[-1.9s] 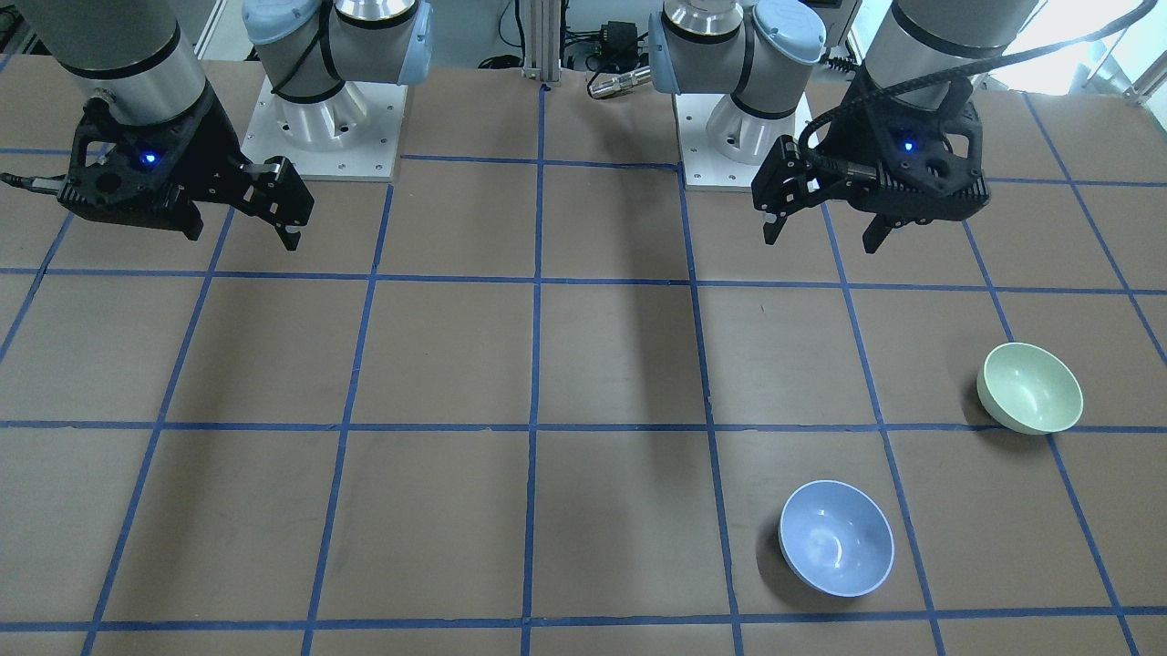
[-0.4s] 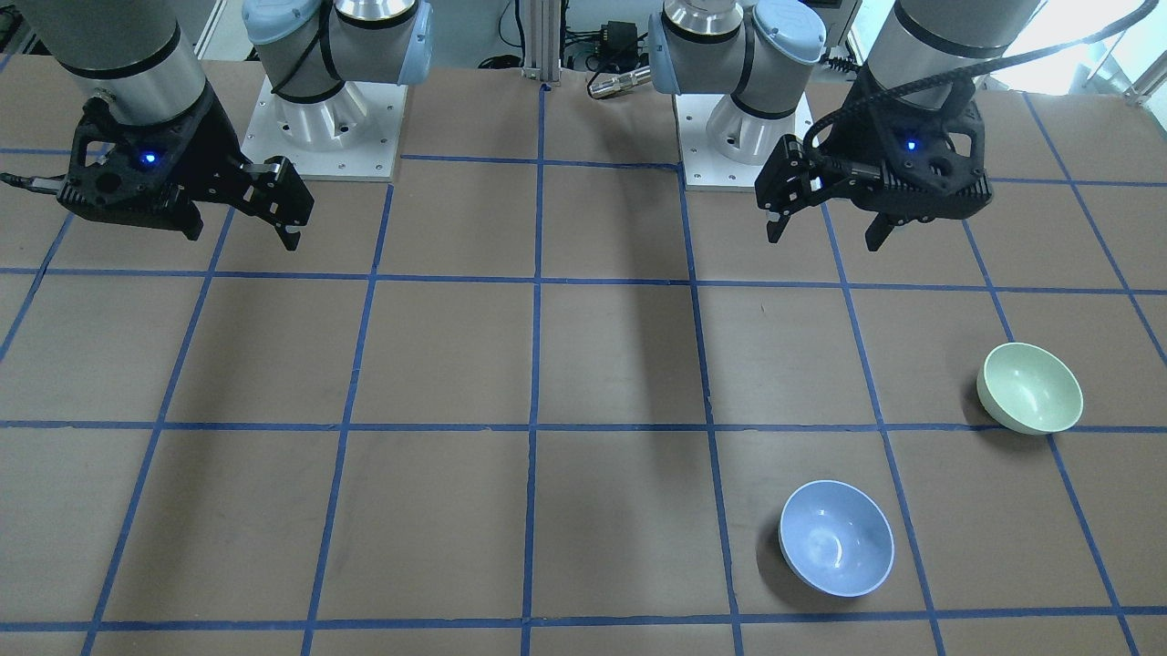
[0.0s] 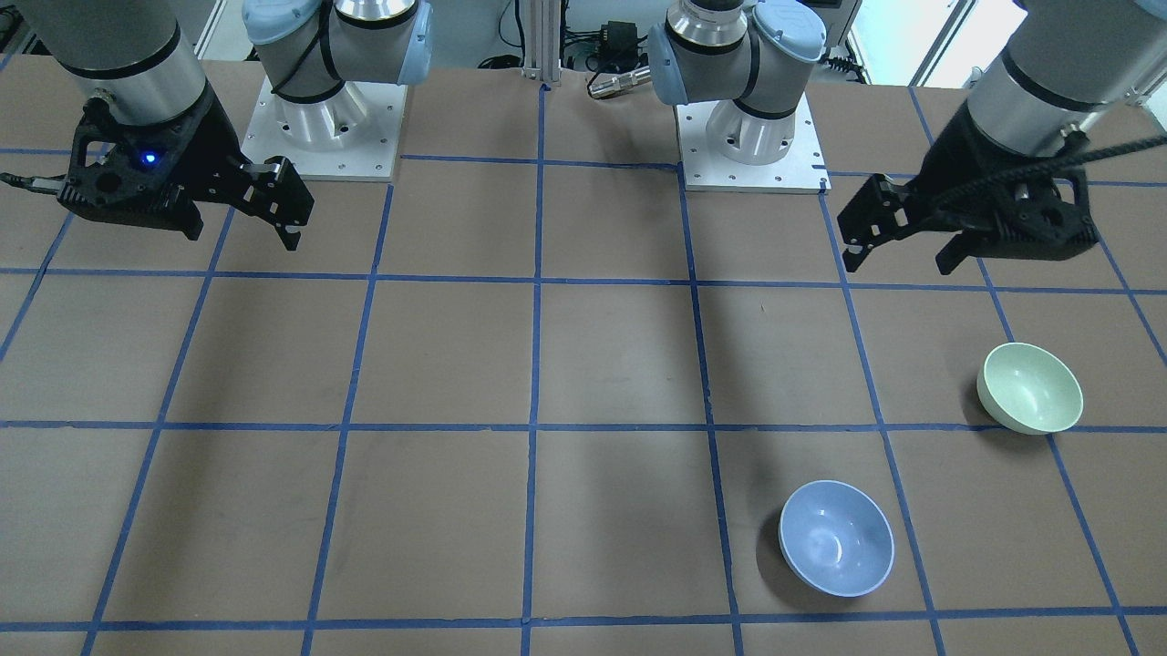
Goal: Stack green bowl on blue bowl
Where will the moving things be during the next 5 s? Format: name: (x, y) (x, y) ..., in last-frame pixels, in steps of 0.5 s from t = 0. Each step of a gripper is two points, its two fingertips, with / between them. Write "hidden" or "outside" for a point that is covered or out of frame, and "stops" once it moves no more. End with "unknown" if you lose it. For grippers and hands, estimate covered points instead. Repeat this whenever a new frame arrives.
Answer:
robot's left gripper: (932, 269)/(847, 267) (1006, 299)/(932, 297) (1073, 320)/(1009, 317) (1103, 355)/(1044, 352) (1107, 375)/(1052, 371) (1093, 396)/(1042, 389) (1078, 402)/(1028, 392) (1068, 404)/(1020, 394) (1060, 405)/(1014, 395) (1047, 404)/(1020, 398) (1043, 403)/(1033, 401)

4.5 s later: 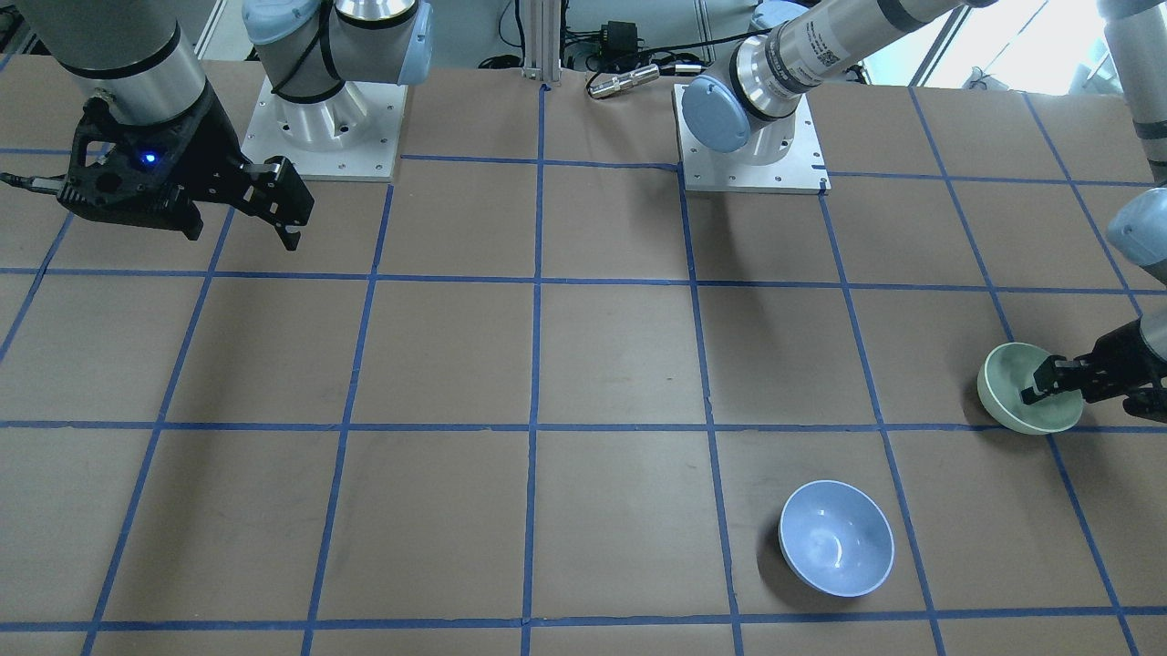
green bowl: (1030, 388) (1035, 383) (1039, 378) (1044, 374) (1052, 375) (1006, 417) (954, 472) (912, 516) (889, 532) (880, 530) (871, 529)
robot's left gripper: (1046, 404)/(1021, 398) (1043, 403)/(1033, 401) (1052, 399)/(1045, 398) (1064, 387)/(1058, 386) (1068, 390)/(1062, 388) (1028, 425)/(1022, 424) (965, 477)/(959, 477) (924, 521)/(918, 522) (902, 534)/(896, 535) (880, 525)/(874, 524) (880, 526)/(874, 526)

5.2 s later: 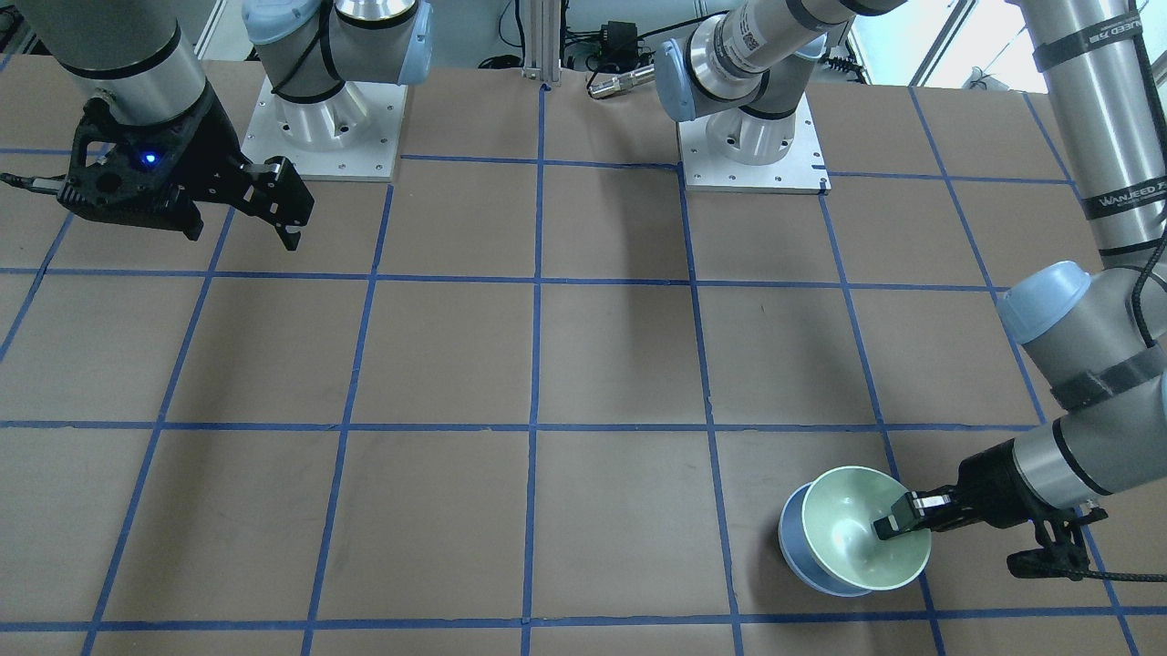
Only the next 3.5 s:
green bowl: (866, 528) (858, 531) (850, 533) stops
robot's left gripper: (883, 531)/(877, 531) (881, 535)/(875, 535) (897, 533)/(866, 535) (921, 520)/(871, 522) (918, 459)/(854, 461) (902, 354)/(823, 357) (895, 269)/(805, 270) (894, 243)/(801, 243)

